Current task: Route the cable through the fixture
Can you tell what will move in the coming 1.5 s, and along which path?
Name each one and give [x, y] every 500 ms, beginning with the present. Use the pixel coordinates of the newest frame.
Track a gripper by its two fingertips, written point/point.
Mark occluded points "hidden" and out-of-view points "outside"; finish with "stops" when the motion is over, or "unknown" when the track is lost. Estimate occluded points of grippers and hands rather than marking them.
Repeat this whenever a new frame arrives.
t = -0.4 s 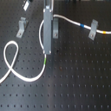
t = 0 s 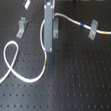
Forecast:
white cable with colored bands: [45, 51] [44, 50] [43, 49] [43, 49]
robot gripper: [53, 18]/[53, 16] [52, 18]/[52, 16] [49, 18]/[50, 15] [49, 19]/[50, 17]

